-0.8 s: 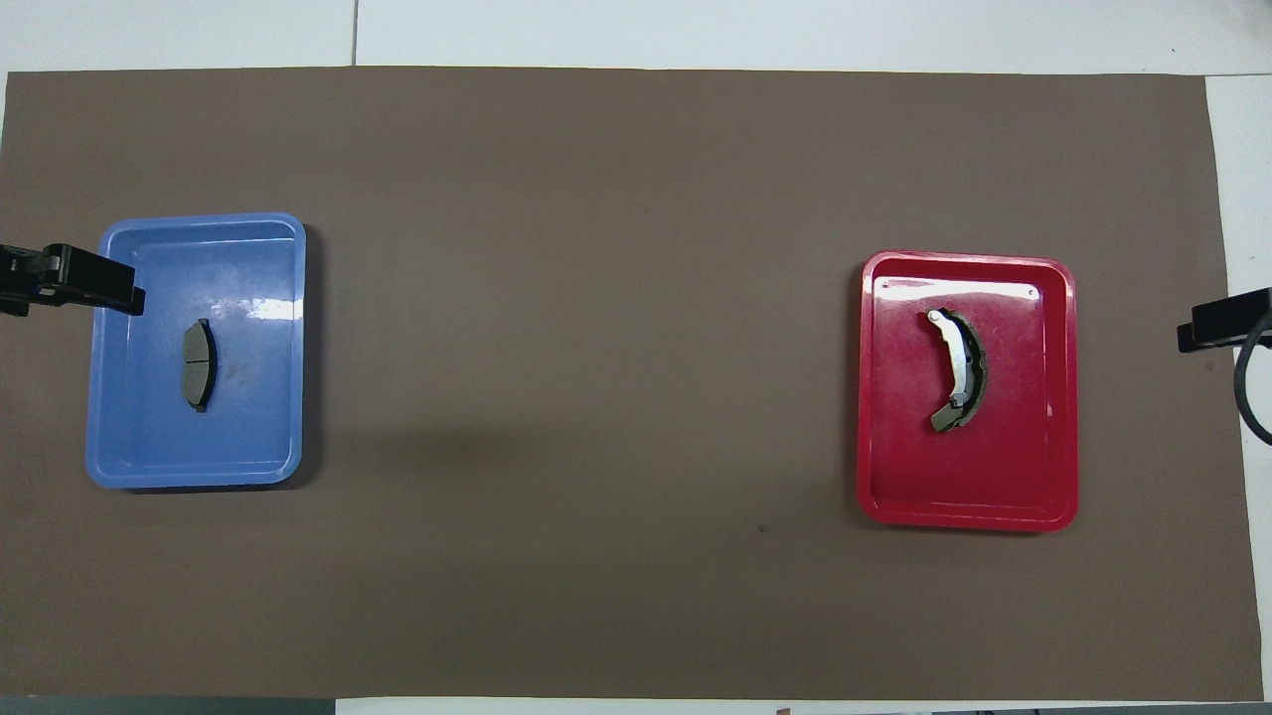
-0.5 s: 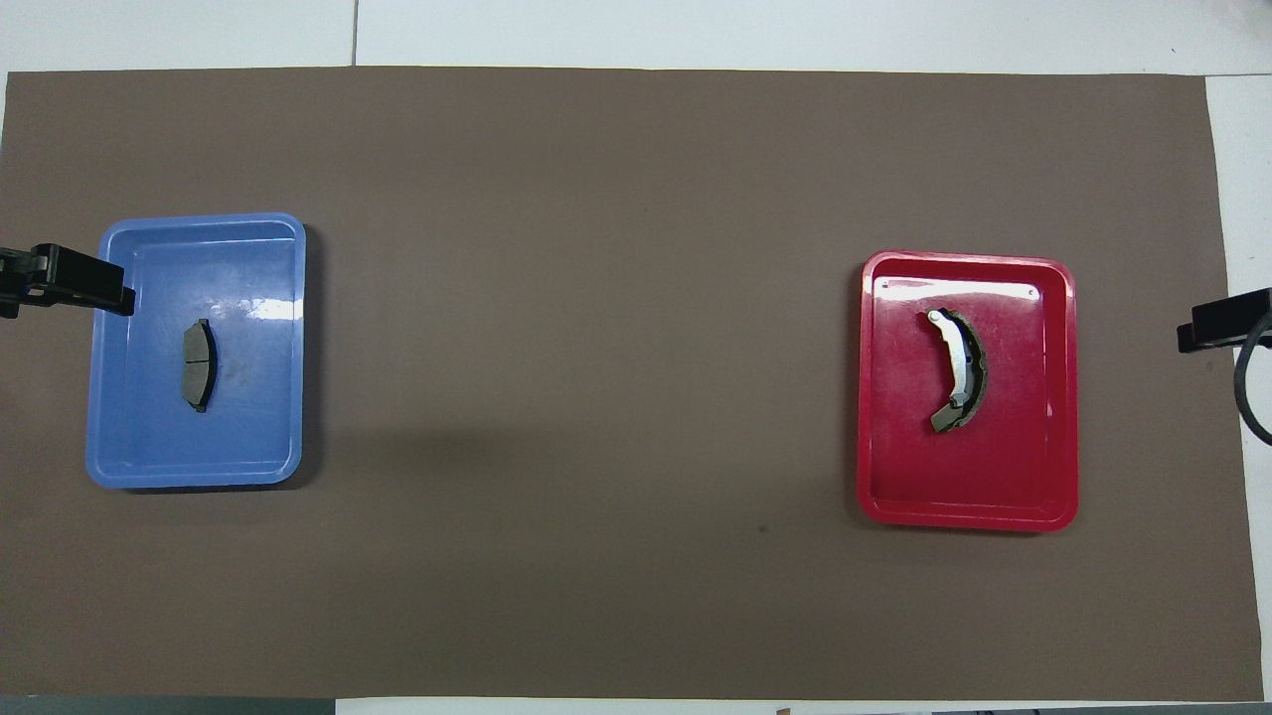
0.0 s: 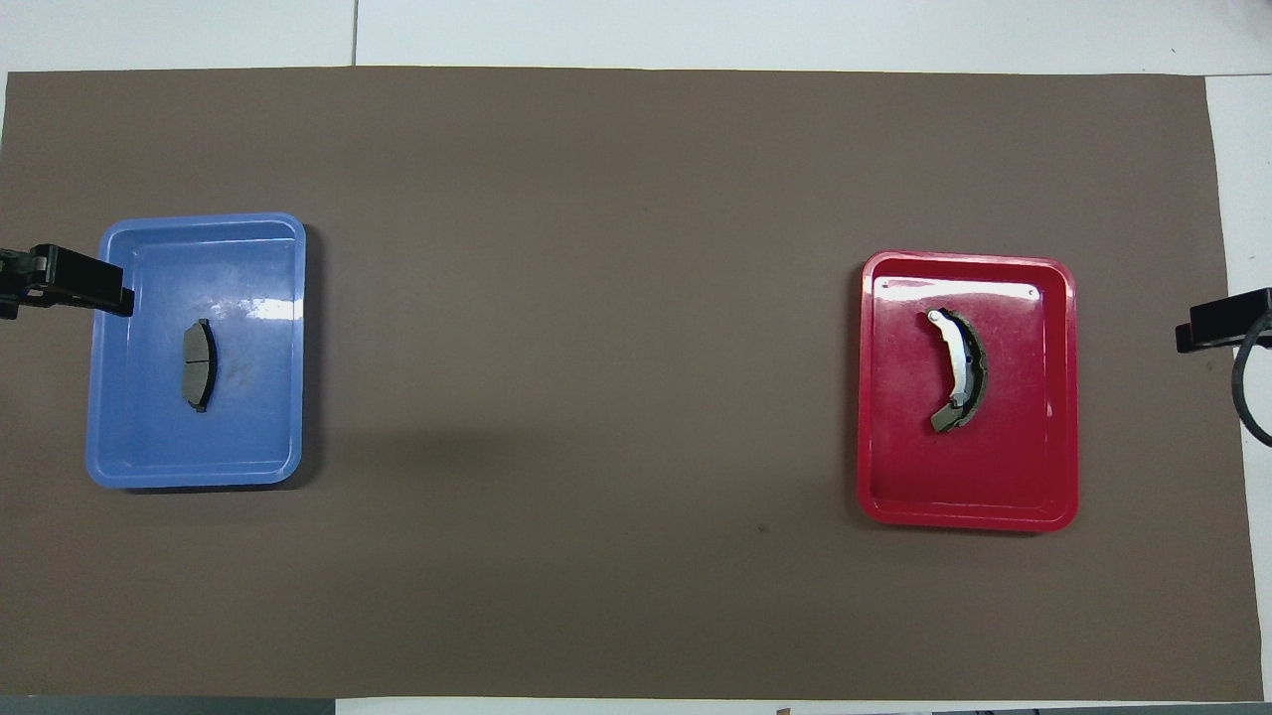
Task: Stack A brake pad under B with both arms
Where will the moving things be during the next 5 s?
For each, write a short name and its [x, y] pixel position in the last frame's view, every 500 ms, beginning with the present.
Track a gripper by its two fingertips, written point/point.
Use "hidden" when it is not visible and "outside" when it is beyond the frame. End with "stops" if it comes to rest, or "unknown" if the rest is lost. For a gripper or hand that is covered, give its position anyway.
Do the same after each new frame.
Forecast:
small dark flat brake pad: [199, 365] [199, 365] [199, 365] [199, 365] [199, 365] [199, 365] [218, 351] [355, 353] [501, 367] [592, 377] hidden
robot's left gripper: [111, 300]/[3, 304] [110, 299]/[4, 303] [128, 311]/[35, 312] [187, 327]/[111, 330] [212, 348]/[145, 353] [207, 361]/[178, 363] [214, 350]/[184, 349] [365, 338]/[334, 338] [546, 362]/[515, 363] [611, 371]/[581, 370] [624, 380]/[595, 378]
robot's right gripper: outside/[1190, 337] outside/[1170, 340] [1172, 337]/[1077, 338] [1030, 347]/[956, 353] [1015, 359]/[944, 364] [1006, 363]/[939, 367] [996, 362]/[939, 366] [993, 363]/[941, 366] [992, 363]/[940, 366] [980, 362]/[949, 364] [1001, 343]/[967, 346]

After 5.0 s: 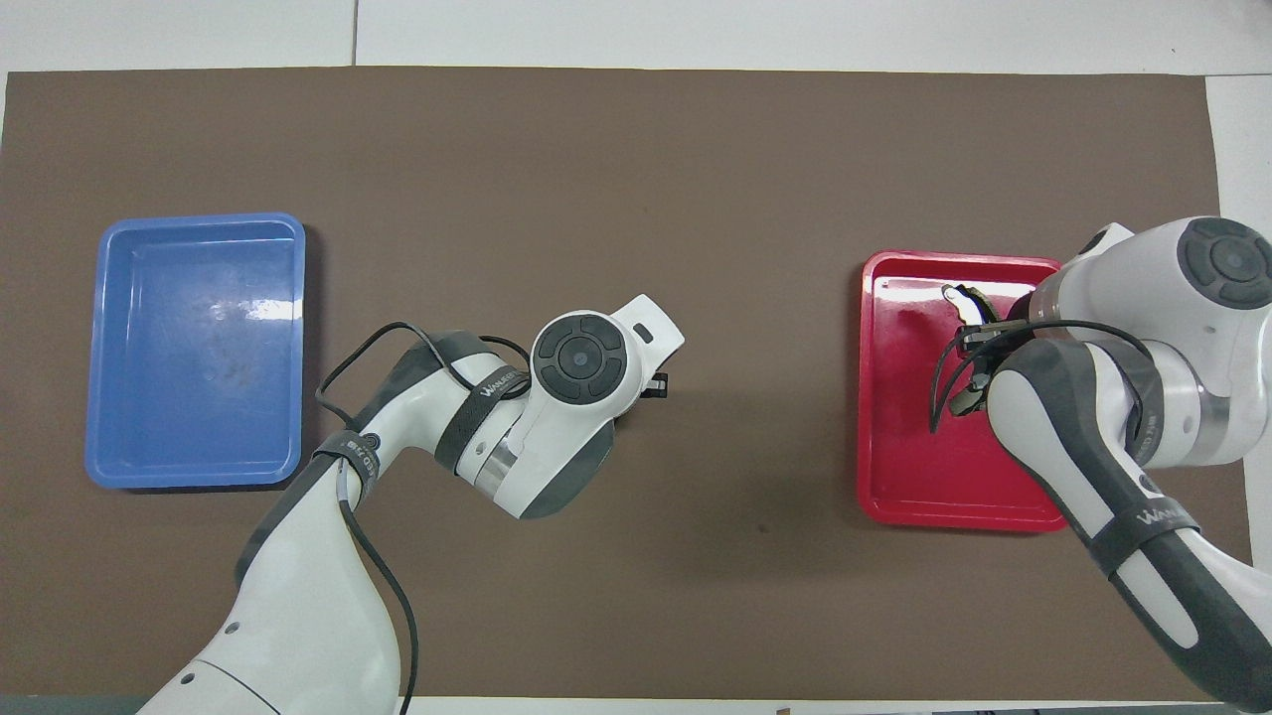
curved brake shoe with silver rib: [978, 352] [936, 350] [859, 345] [711, 359] [626, 378] [614, 385] stops
robot's left gripper: [624, 380]/[595, 378] [627, 366]/[559, 366] [503, 312]/[426, 316] [307, 299]/[221, 299] [182, 309]/[81, 314] [100, 318]/outside stops
robot's right gripper: [1001, 343]/[967, 346] [965, 338]/[929, 342] [921, 341]/[884, 344] [724, 347]/[687, 351] [648, 375]/[616, 380] [639, 376]/[608, 381] [642, 377]/[597, 384] [780, 304]/[697, 304] [1161, 331]/[1056, 325] outside/[1184, 353] outside/[1228, 357]

